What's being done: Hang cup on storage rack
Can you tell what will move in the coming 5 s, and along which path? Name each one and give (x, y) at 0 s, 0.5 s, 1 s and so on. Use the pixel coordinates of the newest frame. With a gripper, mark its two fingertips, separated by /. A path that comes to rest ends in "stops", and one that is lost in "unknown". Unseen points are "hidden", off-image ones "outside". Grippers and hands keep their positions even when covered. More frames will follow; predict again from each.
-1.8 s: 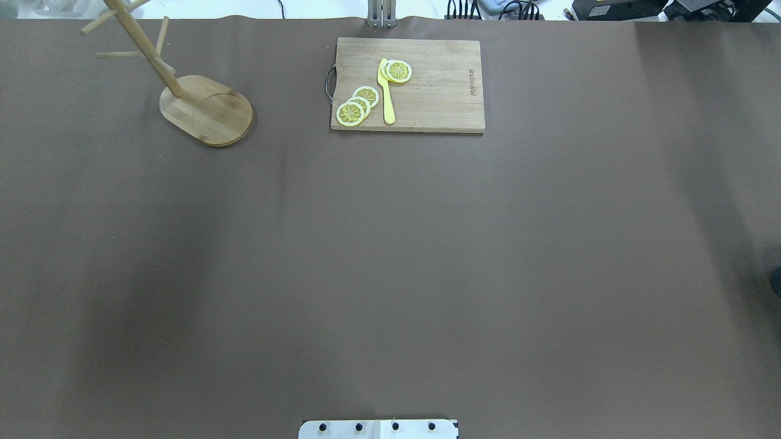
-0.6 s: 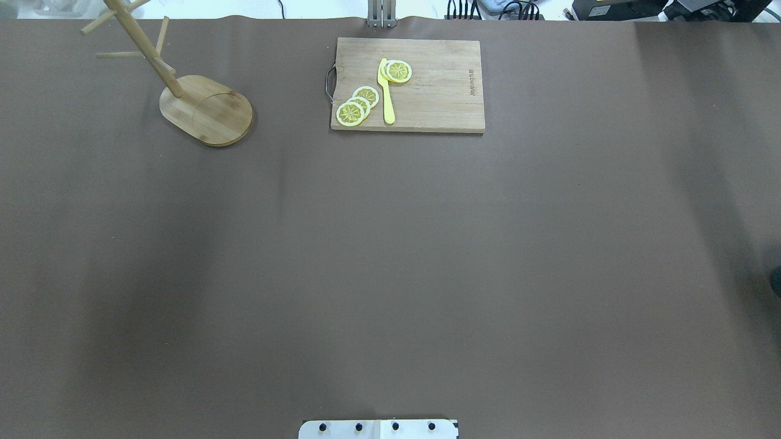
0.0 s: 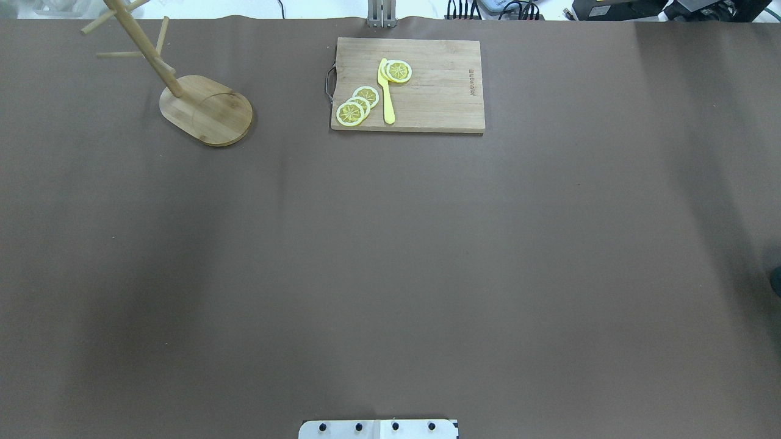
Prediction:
blue cup: (779, 280) (779, 280) (779, 280) (779, 280) (779, 280) (779, 280) (777, 279) (775, 275) (773, 271) (718, 198) (657, 126)
robot's right gripper: outside outside outside outside outside outside outside outside outside outside (691, 119)/(693, 120)

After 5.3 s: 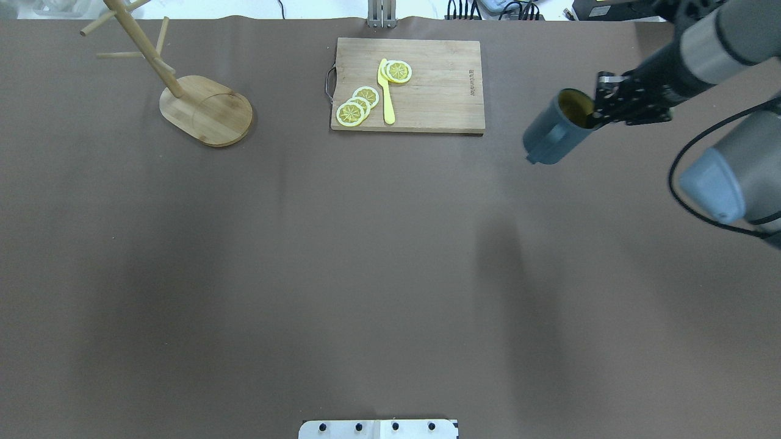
blue cup: (560, 127) (454, 169) (404, 203) (379, 210) stops
robot's left gripper: outside outside outside outside outside outside outside outside/(36, 128) (165, 159)/(214, 168) (282, 167)/(319, 187) (306, 205)/(339, 229)
robot's right gripper: (598, 121)/(601, 122) (481, 161)/(483, 162) (434, 195)/(436, 196) (407, 204)/(409, 204) (407, 206)/(410, 206) (395, 202)/(411, 206) (377, 178)/(423, 192) (444, 134)/(490, 152) (540, 118)/(588, 130) (580, 112)/(629, 122) (586, 112)/(634, 122)

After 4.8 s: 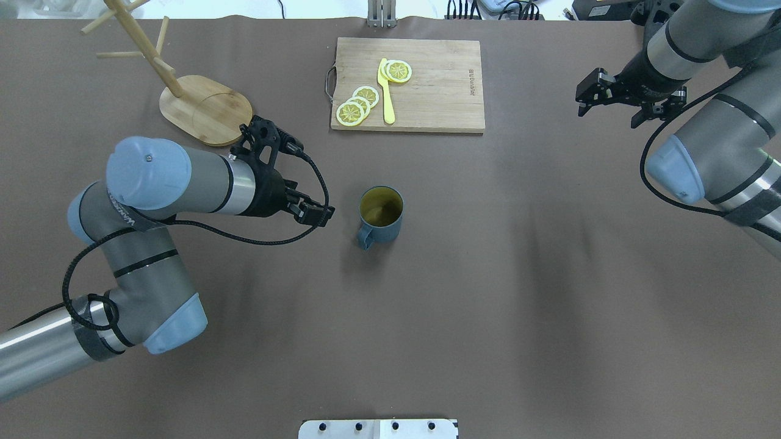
blue cup: (381, 216) (381, 216) (381, 216) (381, 216) (381, 216) (380, 213) (380, 180) (347, 104) (306, 69) (265, 33) (232, 21)
robot's left gripper: (295, 188)/(329, 211) (326, 237)/(360, 260) (344, 249)/(380, 273) (352, 243)/(387, 265) (347, 230)/(379, 252) (357, 234)/(372, 244) (368, 210)/(377, 215) (330, 133)/(339, 135) (279, 73)/(288, 70) (252, 43)/(257, 35) (227, 45)/(229, 35)
robot's right gripper: (585, 111)/(633, 122) (587, 111)/(635, 122) (588, 112)/(636, 123) (588, 112)/(636, 122) (584, 112)/(632, 123) (583, 114)/(631, 125) (581, 114)/(629, 124) (579, 112)/(627, 122) (575, 109)/(623, 121) (572, 109)/(620, 120) (568, 111)/(615, 122)

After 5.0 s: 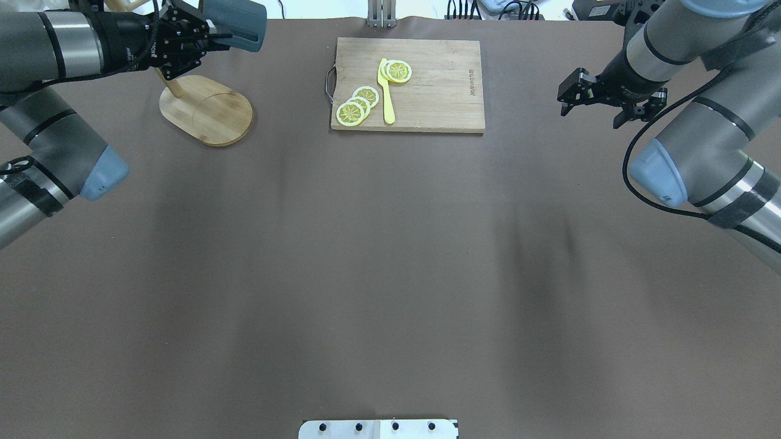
blue cup: (233, 22) (217, 5) (204, 1) hidden hidden hidden (181, 0) (180, 0) (179, 1) (173, 2) (169, 3)
robot's left gripper: (228, 45)/(230, 35) (212, 28)/(211, 16) (199, 4)/outside outside outside outside outside (173, 1)/outside outside (164, 6)/outside (161, 6)/outside
robot's right gripper: (568, 111)/(616, 122) (565, 111)/(613, 123) (564, 111)/(611, 122) (563, 111)/(611, 122) (563, 110)/(611, 122) (563, 109)/(611, 120) (560, 112)/(608, 124) (555, 115)/(603, 127) stops

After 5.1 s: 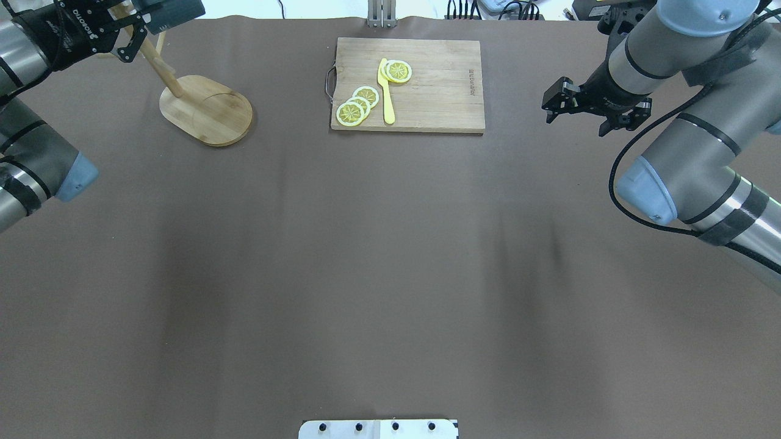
robot's left gripper: (160, 6)/outside (158, 8)/outside (163, 17)/(156, 4) (158, 16)/(151, 3) (146, 9)/outside (147, 7)/outside (150, 14)/outside (151, 23)/outside (140, 15)/outside outside outside

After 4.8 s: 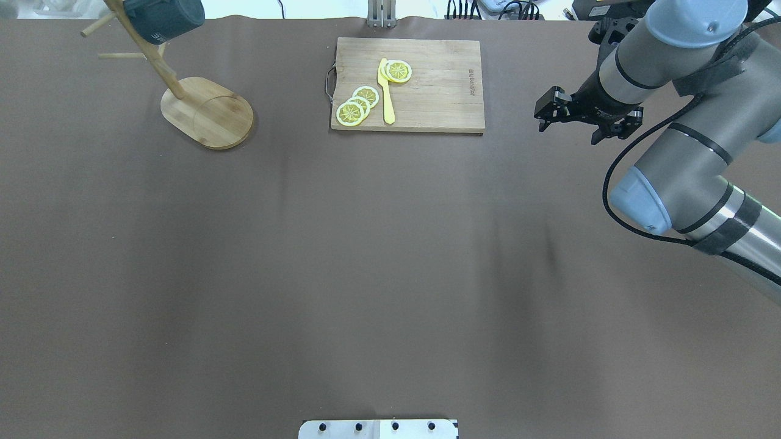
robot's right gripper: (546, 126)/(593, 137) (543, 130)/(590, 140) (543, 130)/(590, 141) (553, 127)/(600, 138) (641, 119)/(692, 126) (760, 142)/outside outside outside outside outside outside

